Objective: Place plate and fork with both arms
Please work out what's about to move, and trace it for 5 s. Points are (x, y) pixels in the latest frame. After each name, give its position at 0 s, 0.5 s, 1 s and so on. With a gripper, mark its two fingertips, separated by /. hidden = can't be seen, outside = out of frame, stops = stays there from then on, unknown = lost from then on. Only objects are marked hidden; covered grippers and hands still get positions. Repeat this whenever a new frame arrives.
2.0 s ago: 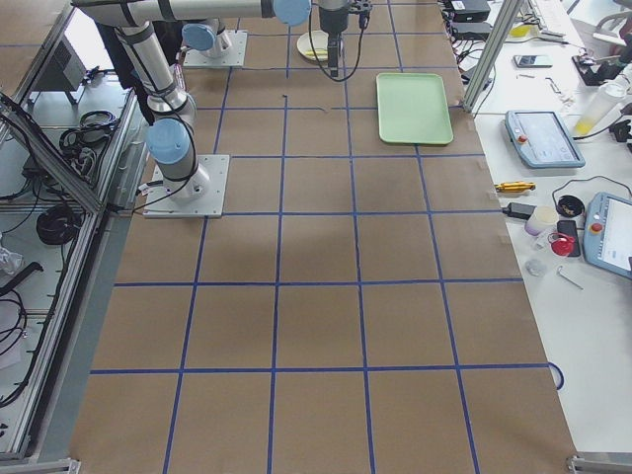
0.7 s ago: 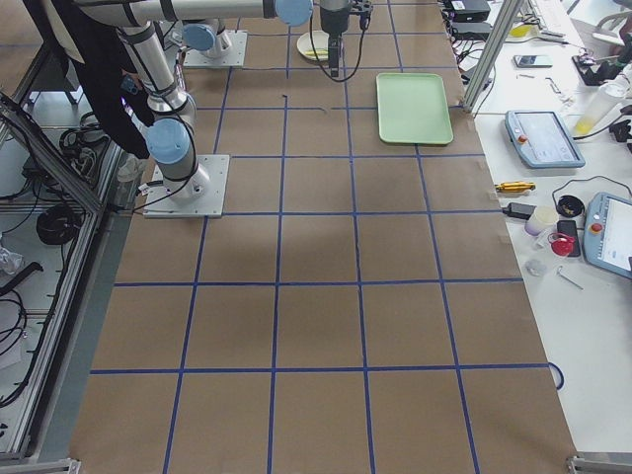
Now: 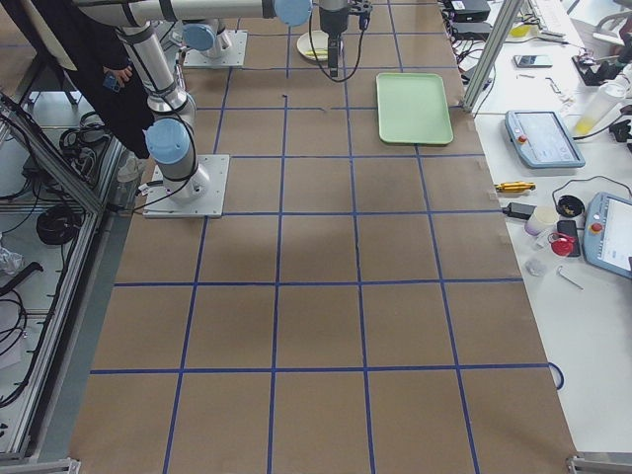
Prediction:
white round plate: (319, 45) (319, 45) (319, 45) (319, 45) (319, 45) (319, 45) (330, 47) (345, 49) (370, 64) (394, 79) (408, 92)
yellow fork: (320, 52) (320, 52) (320, 52) (320, 52) (320, 52) (320, 52) (331, 54) (346, 57) (371, 73) (396, 89) (410, 102)
pale green spoon: (321, 48) (321, 48) (321, 48) (321, 48) (321, 48) (321, 48) (332, 50) (347, 53) (372, 69) (397, 85) (411, 98)
robot's left gripper: outside outside outside/(327, 8) (320, 17)/(320, 27) (319, 29)/(319, 38) (320, 34)/(320, 38) (324, 34)/(325, 35) (340, 34)/(340, 35) (366, 43)/(367, 43) (393, 63)/(393, 63) (408, 82)/(408, 82)

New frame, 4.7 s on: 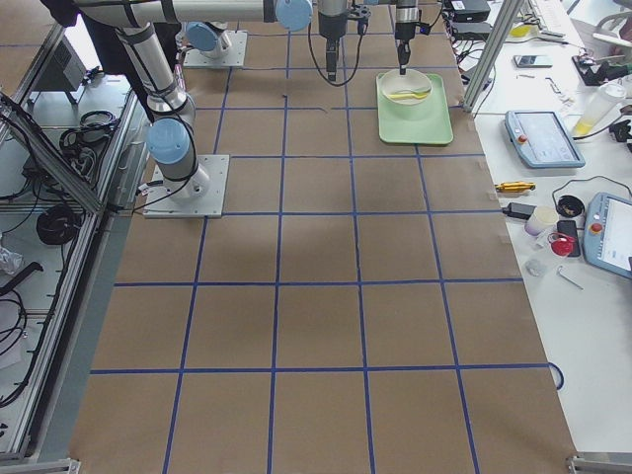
white round plate: (406, 87) (411, 96) (414, 103) stops
yellow fork: (408, 97) (413, 106) (416, 113) stops
pale green spoon: (409, 93) (414, 102) (417, 109) stops
robot's left gripper: (402, 74)/(402, 74) (409, 88)/(409, 88) (409, 88)/(410, 89) (399, 58)/(403, 63) (360, 19)/(362, 31) outside outside outside stops
robot's right gripper: (334, 63)/(332, 81) (333, 65)/(330, 83) (334, 64)/(331, 82) (334, 64)/(331, 82) (334, 64)/(331, 82) (334, 64)/(331, 82) (338, 63)/(336, 81) (374, 64)/(376, 82) (396, 82)/(399, 99) (407, 96)/(409, 112) (407, 106)/(408, 114)

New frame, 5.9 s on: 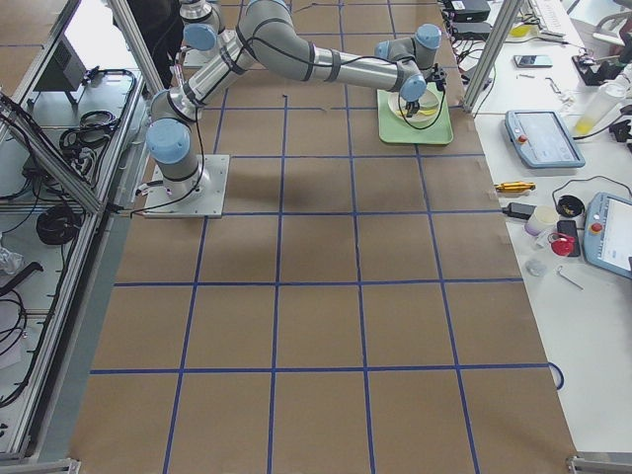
yellow fork: (416, 113) (416, 113) (416, 113) (416, 113) (416, 113) (416, 113) (416, 113) (418, 112) (422, 110) (417, 120) (413, 128)
robot's right gripper: (407, 110)/(408, 117) (407, 112)/(407, 117) (407, 112)/(407, 116) (406, 110)/(406, 110) (406, 109)/(406, 111) (406, 108)/(406, 115) (405, 112)/(405, 117) (407, 112)/(407, 113) (413, 112)/(413, 114) (406, 129)/(407, 131) (403, 123)/(406, 135)

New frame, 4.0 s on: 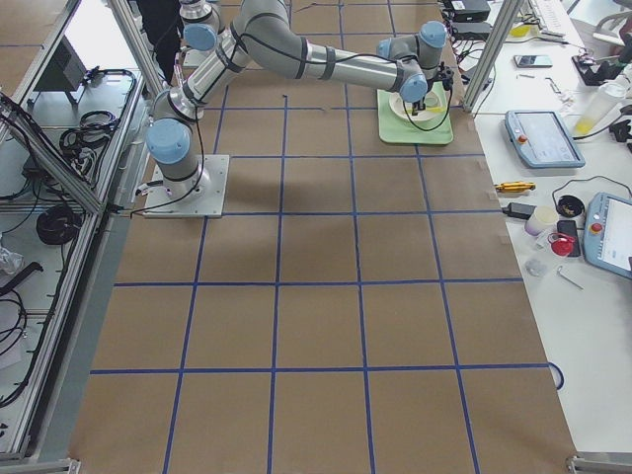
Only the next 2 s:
yellow fork: (423, 110) (417, 121) (413, 128) stops
robot's right gripper: (413, 114)/(413, 116) (406, 129)/(406, 131) (403, 121)/(406, 134) (393, 100)/(397, 119) (359, 82)/(361, 102)

